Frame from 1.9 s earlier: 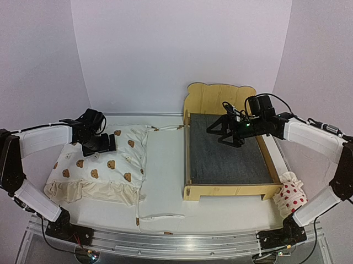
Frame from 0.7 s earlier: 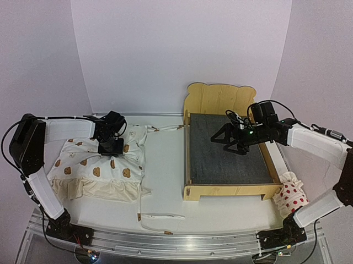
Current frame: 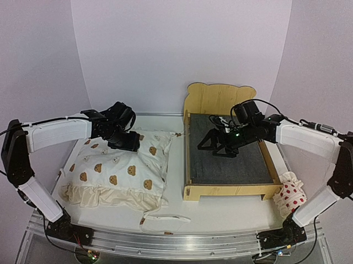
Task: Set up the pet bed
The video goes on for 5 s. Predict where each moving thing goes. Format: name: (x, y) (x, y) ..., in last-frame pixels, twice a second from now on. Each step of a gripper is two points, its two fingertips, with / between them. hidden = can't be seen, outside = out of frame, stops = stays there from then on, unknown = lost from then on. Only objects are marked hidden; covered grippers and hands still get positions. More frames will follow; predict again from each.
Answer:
bear-print cushion: (119, 167) (119, 167) (117, 166) (114, 168) (123, 177) (138, 176) (139, 178) (139, 178) (139, 178) (141, 176) (149, 156)
robot's left gripper: (125, 145)/(139, 146) (122, 117)/(141, 118) (118, 135)/(133, 136) (112, 145)/(127, 146) (105, 158)/(119, 157) (100, 155)/(118, 152) (95, 144)/(114, 142) (97, 149)/(116, 146) (105, 167)/(121, 163) (121, 163)/(121, 163) (135, 136)/(135, 136)
robot's right gripper: (198, 148)/(213, 154) (166, 186)/(184, 181) (131, 220)/(143, 214) (134, 203)/(145, 199) (154, 165)/(166, 165) (157, 145)/(173, 146) (162, 145)/(181, 146) (159, 158)/(179, 158) (156, 169)/(172, 169) (160, 166)/(161, 166) (171, 148)/(171, 148)

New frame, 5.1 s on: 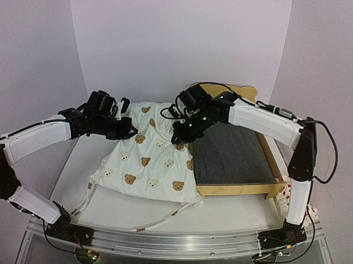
bear-print cushion: (150, 153) (189, 138) (229, 138) (235, 145) (234, 149) (232, 145) stops
robot's left gripper: (137, 133)/(137, 133) (169, 124)/(169, 124) (203, 130)/(203, 130) (215, 136)/(215, 136) (215, 133)/(215, 133) (211, 131)/(211, 131) (195, 136)/(210, 139) (175, 134)/(192, 138) (181, 146)/(195, 147) (189, 152)/(199, 150) (189, 153)/(197, 150)
robot's right gripper: (174, 142)/(174, 142) (205, 120)/(205, 120) (241, 112)/(242, 112) (255, 127)/(255, 127) (251, 133)/(251, 133) (249, 132)/(250, 132) (247, 132)/(260, 134) (251, 121)/(270, 126) (249, 138)/(267, 146) (247, 153)/(264, 162) (243, 179)/(262, 185)

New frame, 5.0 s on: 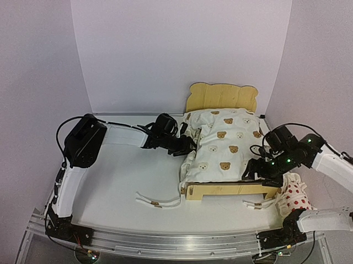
bear-print cushion: (231, 147) (223, 147) (206, 140) (202, 138) (201, 137) (201, 137) (201, 137) (202, 137) stops
wooden pet bed frame: (229, 143) (223, 144) (208, 136) (204, 134) (204, 134) (204, 134) (204, 134) (204, 133) stops
robot's left gripper: (189, 153)/(197, 150) (185, 155)/(192, 152) (171, 158)/(178, 156) (162, 162)/(176, 162) (145, 125)/(160, 130) (151, 98)/(159, 103) (153, 105)/(159, 109) (155, 108)/(161, 112) (162, 110)/(165, 113) (154, 98)/(164, 101) (149, 111)/(158, 104)
robot's right gripper: (243, 178)/(262, 184) (241, 186)/(259, 191) (230, 175)/(248, 178) (229, 167)/(249, 168) (231, 166)/(252, 167) (230, 168)/(250, 168) (228, 173)/(247, 172) (226, 175)/(245, 174) (225, 175)/(244, 174) (224, 174)/(243, 174) (225, 172)/(243, 173)

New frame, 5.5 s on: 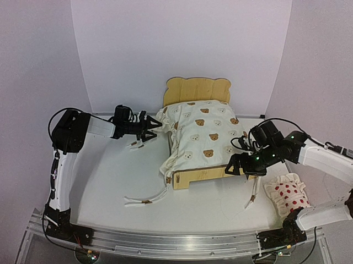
bear-print cushion: (204, 136) (204, 136) (207, 137) (209, 138) (209, 140) (204, 144) (199, 148) (198, 151) (199, 153) stops
wooden pet bed frame: (206, 133) (206, 133) (208, 133) (211, 134) (210, 136) (203, 140) (196, 144) (196, 147) (197, 149) stops
robot's left gripper: (157, 135)/(161, 125) (167, 139)/(171, 129) (175, 138)/(178, 130) (177, 138)/(179, 130) (182, 140)/(186, 133) (178, 140)/(183, 132) (166, 154)/(171, 147) (167, 165)/(173, 158) (168, 170)/(175, 163) (152, 152)/(170, 152) (134, 109)/(152, 116)
robot's right gripper: (226, 172)/(245, 173) (226, 172)/(245, 173) (226, 172)/(245, 173) (227, 172)/(245, 173) (227, 173)/(245, 174) (229, 173)/(247, 174) (228, 180)/(246, 181) (231, 185)/(249, 188) (233, 186)/(251, 190) (240, 179)/(259, 184) (240, 180)/(259, 186)

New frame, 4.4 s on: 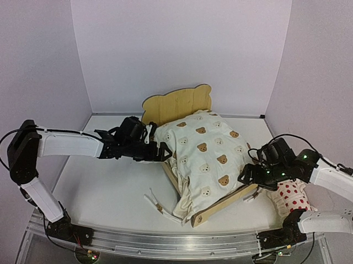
bear-print cushion: (200, 156) (200, 156) (200, 156) (199, 155) (193, 154) (186, 153) (182, 149) (180, 148) (182, 149) stops
wooden pet bed frame: (199, 151) (199, 151) (199, 151) (197, 150) (188, 151) (177, 152) (172, 151) (168, 151) (171, 152) stops
robot's left gripper: (153, 155)/(171, 154) (135, 110)/(153, 117) (140, 106)/(152, 113) (148, 107)/(152, 110) (142, 111)/(143, 112) (126, 123)/(127, 123) (115, 133)/(116, 133) (108, 143)/(110, 143) (110, 148)/(117, 147) (104, 152)/(117, 150) (89, 144)/(107, 139)
robot's right gripper: (239, 179)/(258, 184) (240, 180)/(260, 186) (238, 182)/(257, 188) (240, 181)/(253, 185) (240, 176)/(251, 178) (238, 164)/(248, 165) (231, 151)/(239, 152) (223, 143)/(232, 143) (220, 140)/(238, 141) (217, 128)/(236, 128) (132, 161)/(151, 148)

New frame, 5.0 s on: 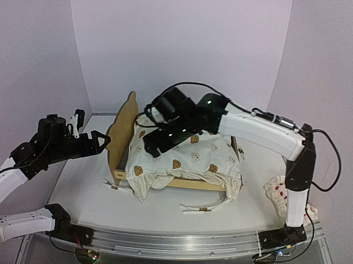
bear-print cushion: (182, 149) (182, 149) (182, 150) (182, 150) (185, 149) (193, 146) (195, 147) (198, 145) (200, 144) stops
robot's left gripper: (94, 144)/(110, 139) (86, 147)/(104, 143) (86, 147)/(104, 143) (86, 148)/(104, 143) (88, 146)/(105, 143) (101, 137)/(113, 135) (119, 130)/(128, 130) (148, 142)/(156, 145) (157, 153)/(163, 157) (160, 167)/(166, 172) (165, 174)/(170, 178)
robot's right gripper: (147, 149)/(167, 138) (119, 178)/(133, 165) (128, 177)/(140, 166) (133, 176)/(138, 171) (140, 166)/(140, 166) (154, 134)/(154, 134) (158, 136)/(158, 135) (172, 127)/(172, 127) (179, 122)/(179, 122) stops

